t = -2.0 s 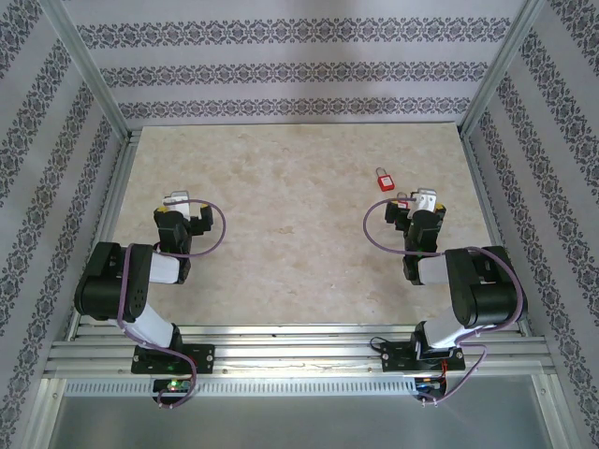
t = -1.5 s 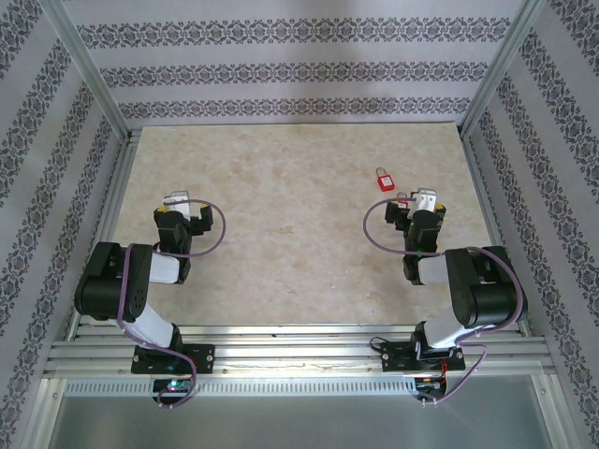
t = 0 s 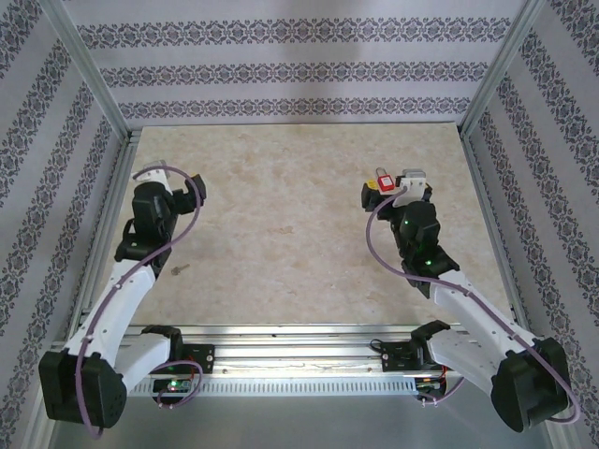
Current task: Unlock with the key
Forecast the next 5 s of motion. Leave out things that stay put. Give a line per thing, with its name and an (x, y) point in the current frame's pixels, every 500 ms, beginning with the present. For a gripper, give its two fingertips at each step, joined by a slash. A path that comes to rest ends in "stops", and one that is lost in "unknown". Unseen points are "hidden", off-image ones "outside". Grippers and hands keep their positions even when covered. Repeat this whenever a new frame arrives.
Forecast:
small metal key: hidden hidden hidden hidden hidden hidden hidden (177, 206) (215, 190) (256, 207) (270, 213)
robot's left gripper: (159, 187)/(194, 178) (131, 249)/(163, 228) (132, 271)/(155, 251) (143, 269)/(160, 250) (143, 271)/(156, 252) (144, 268)/(155, 252) (151, 242)/(152, 240) (161, 216)/(161, 216) (233, 193)/(233, 193) (261, 215)/(261, 214) (263, 217)/(263, 217)
robot's right gripper: (372, 181)/(408, 181) (344, 219)/(377, 215) (337, 225)/(367, 221) (331, 225)/(361, 220) (329, 225)/(358, 219) (329, 224)/(359, 219) (325, 225)/(354, 220) (319, 229)/(348, 225) (301, 202)/(326, 202) (280, 213)/(295, 209) (271, 219)/(280, 216)

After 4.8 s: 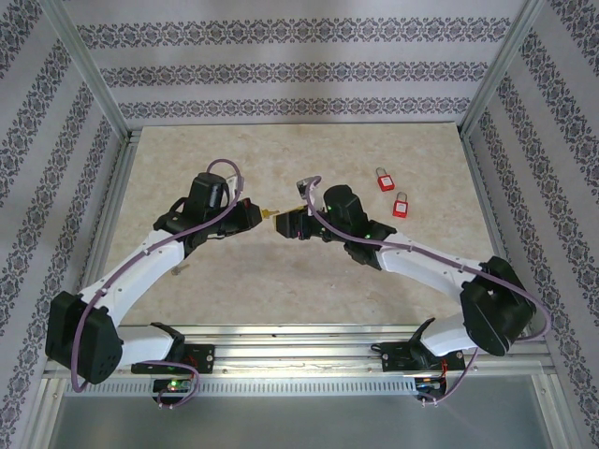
small metal key: (270, 212) (271, 214) (272, 216) (283, 202) (289, 194) (289, 193) (288, 193) (288, 193) (288, 193) (287, 195) (281, 199)
robot's left gripper: (262, 216)/(262, 216) (264, 218)/(264, 218) (264, 219)/(265, 219) (252, 221)/(272, 216) (275, 198)/(282, 195) (285, 200)/(289, 197) (285, 196)/(288, 194) (285, 194)/(286, 193) (283, 193)/(284, 193) (281, 196)/(282, 196) (281, 199)/(281, 199)
robot's right gripper: (274, 219)/(284, 215) (270, 218)/(276, 215) (274, 216)/(275, 216) (287, 202)/(287, 202) (294, 193)/(294, 193) (291, 191)/(291, 191) (290, 191)/(291, 191) (291, 193)/(291, 193) (291, 193)/(291, 193) (290, 195)/(290, 195) (290, 198)/(291, 198)

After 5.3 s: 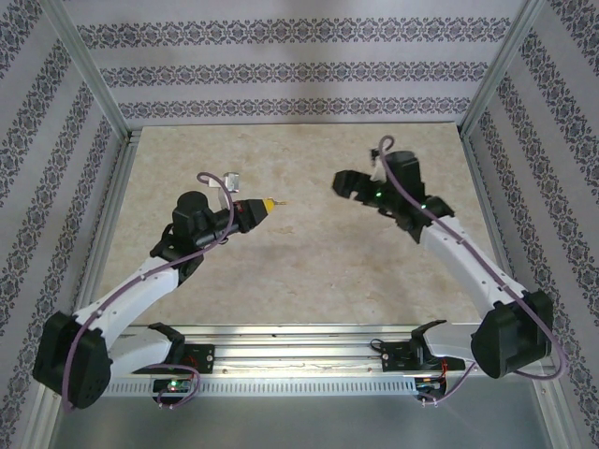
small metal key: (276, 203) (264, 210) (254, 211) (247, 204) (250, 201) (253, 197) (259, 193) (262, 187) (259, 182) stops
red padlock: hidden (401, 205) (401, 205) (389, 200) (360, 189) (332, 178) (304, 168) (284, 161) (277, 158) stops
robot's left gripper: (271, 204)/(271, 204) (259, 211)/(260, 211) (249, 213)/(250, 214) (237, 208)/(237, 208) (225, 202)/(226, 202) (228, 197)/(229, 197) (258, 198)/(259, 199) (255, 193)/(257, 193) (253, 188)/(254, 188) stops
robot's right gripper: (335, 181)/(358, 187) (404, 198)/(430, 209) (396, 203)/(417, 211) (394, 205)/(411, 211) (395, 203)/(399, 205) (343, 173)/(347, 177) (302, 161)/(304, 167) (283, 153)/(285, 159) (273, 154)/(275, 160) stops

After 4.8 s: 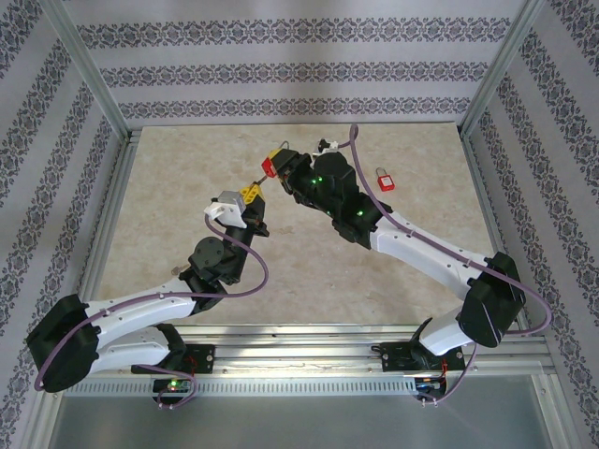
small metal key: (260, 181) (258, 181) (259, 180) (259, 180) (258, 178) (256, 174) (254, 171) (253, 169) (251, 165) (250, 160) (249, 156)
red padlock: (274, 161) (273, 162) (274, 163) (273, 162) (272, 159) (270, 153) (267, 150) (266, 149) (266, 145) (265, 141) (264, 137)
robot's left gripper: (254, 187)/(256, 187) (253, 186)/(254, 186) (255, 186)/(256, 186) (256, 184)/(258, 185) (256, 184)/(258, 184) (257, 180)/(258, 180) (253, 176)/(255, 176) (249, 173)/(250, 174) (254, 169)/(256, 169) (252, 164)/(253, 164) (247, 162)/(249, 162)
robot's right gripper: (272, 157)/(274, 163) (271, 159)/(273, 164) (271, 160)/(273, 165) (270, 158)/(273, 164) (268, 157)/(270, 162) (267, 152)/(268, 158) (262, 149)/(264, 154) (259, 149)/(262, 154) (263, 145)/(267, 150) (261, 139)/(264, 144) (257, 136)/(259, 142)

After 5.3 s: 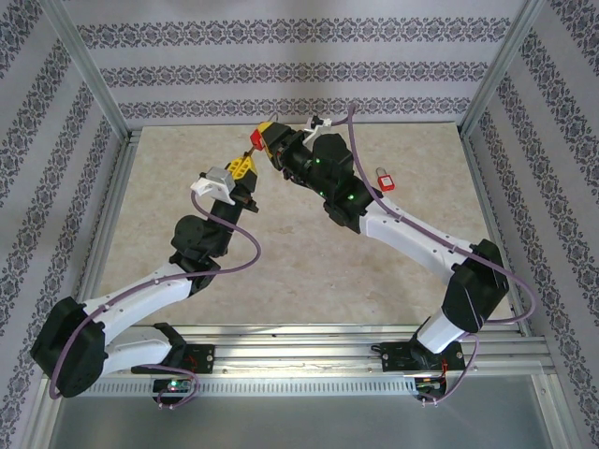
small metal key: (249, 153) (248, 152) (254, 154) (258, 163) (262, 172) (266, 181) (271, 190) (273, 188) (276, 191) (274, 195) (278, 199)
red padlock: (264, 135) (264, 134) (267, 138) (272, 149) (277, 160) (282, 171) (287, 180) (301, 188) (333, 231) (341, 243) (342, 243)
robot's left gripper: (248, 158)/(249, 159) (248, 156)/(249, 157) (253, 159)/(254, 159) (257, 158)/(258, 159) (257, 161)/(258, 162) (264, 180)/(266, 181) (267, 191)/(268, 191) (268, 188)/(269, 188) (272, 191)/(273, 192) (266, 194)/(267, 195) (266, 196)/(267, 197)
robot's right gripper: (257, 133)/(258, 139) (257, 132)/(258, 138) (259, 137)/(262, 143) (263, 137)/(265, 142) (269, 144)/(272, 150) (278, 169)/(280, 175) (282, 177)/(285, 183) (295, 180)/(298, 186) (329, 230)/(336, 233) (329, 233)/(351, 238) (315, 206)/(331, 205)

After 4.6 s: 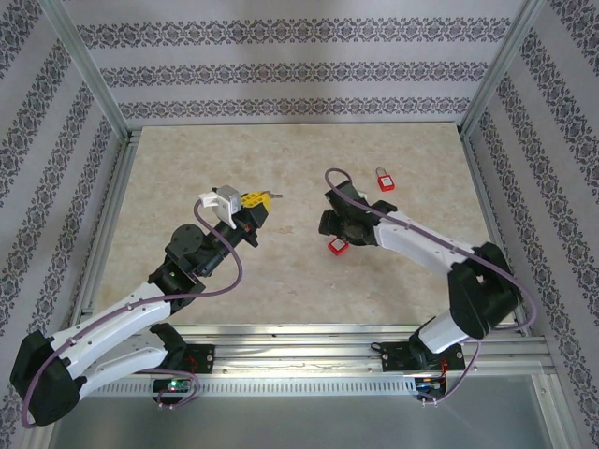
small metal key: (273, 195) (279, 200) (283, 204) (284, 206) (282, 207) (282, 211) (282, 222) (285, 227) (285, 231) stops
robot's left gripper: (266, 195)/(267, 195) (268, 195)/(269, 195) (276, 202)/(277, 203) (277, 203)/(277, 203) (277, 202)/(278, 202) (280, 211)/(286, 224) (273, 221)/(276, 235) (281, 222)/(281, 232) (281, 231)/(281, 240) (283, 232)/(282, 237) (284, 234)/(284, 235)
robot's right gripper: (328, 226)/(351, 232) (311, 207)/(323, 203) (294, 216)/(300, 211) (286, 214)/(288, 211) (287, 212)/(287, 211) (289, 218)/(289, 218) (290, 228)/(290, 227) (294, 233)/(294, 233) (294, 236)/(294, 236) stops

